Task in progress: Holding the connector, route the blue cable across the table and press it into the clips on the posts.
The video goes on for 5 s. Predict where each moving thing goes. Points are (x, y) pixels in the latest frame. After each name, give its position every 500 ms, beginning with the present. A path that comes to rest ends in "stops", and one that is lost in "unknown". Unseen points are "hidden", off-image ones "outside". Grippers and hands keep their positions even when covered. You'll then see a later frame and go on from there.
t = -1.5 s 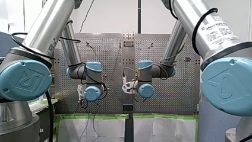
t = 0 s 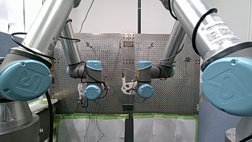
blue cable: (97, 104) (96, 103) (96, 103) (96, 103) (93, 101) (92, 95) (91, 89) (83, 79) (81, 74) stops
robot's left gripper: (103, 85) (103, 84) (103, 84) (103, 84) (99, 84) (96, 73) (93, 61) (88, 50) (84, 41) (86, 41) (83, 40)
robot's right gripper: (134, 86) (130, 97) (130, 97) (130, 97) (126, 84) (121, 69) (118, 54) (115, 56) (112, 51) (110, 48) (109, 48)

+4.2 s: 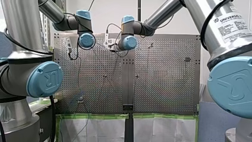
robot's left gripper: (84, 40) (86, 41) (82, 41) (81, 40) (78, 43) (79, 43) (80, 45) (79, 49) (79, 49) (79, 49) (81, 51)
robot's right gripper: (112, 49) (110, 47) (108, 49) (107, 46) (107, 48) (108, 46) (110, 45) (111, 45) (112, 47) stops

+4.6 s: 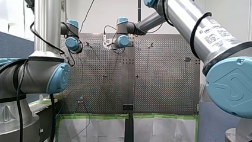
robot's left gripper: (79, 49) (81, 51) (81, 45) (86, 41) (93, 40) (94, 44) (96, 44) (96, 44) (95, 45) (95, 51) (94, 61)
robot's right gripper: (112, 47) (113, 47) (113, 47) (113, 48) (113, 47) (113, 47) (113, 47) (113, 47) (112, 47) (112, 52) (114, 61)

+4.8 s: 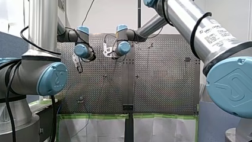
blue cable: (80, 79) (80, 81) (79, 83) (79, 84) (79, 84) (79, 83) (80, 81) (81, 81) (81, 81) stops
robot's left gripper: (94, 56) (93, 69) (95, 72) (96, 75) (97, 77) (97, 77) (98, 77) (97, 75) (97, 76) stops
robot's right gripper: (113, 57) (115, 66) (116, 70) (116, 74) (115, 75) (118, 74) (122, 77) (126, 76) stops

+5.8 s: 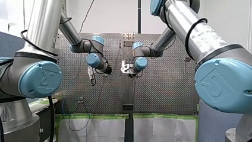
blue cable: (84, 80) (84, 80) (84, 80) (84, 80) (84, 80) (85, 79) (85, 77) (87, 75) (88, 73) stops
robot's left gripper: (110, 70) (112, 71) (114, 73) (114, 73) (114, 74) (113, 69) (112, 60) (111, 48) (111, 42) (115, 46) (115, 46)
robot's right gripper: (130, 75) (130, 75) (131, 75) (131, 75) (130, 75) (130, 69) (133, 57) (135, 46) (134, 41) (134, 45) (134, 45)

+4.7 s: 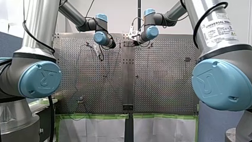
robot's left gripper: (114, 45) (114, 47) (112, 49) (112, 50) (113, 48) (113, 46) (115, 36) (120, 28) (128, 29) (129, 34) (129, 46)
robot's right gripper: (134, 44) (135, 46) (139, 45) (140, 45) (140, 45) (142, 42) (144, 44) stops

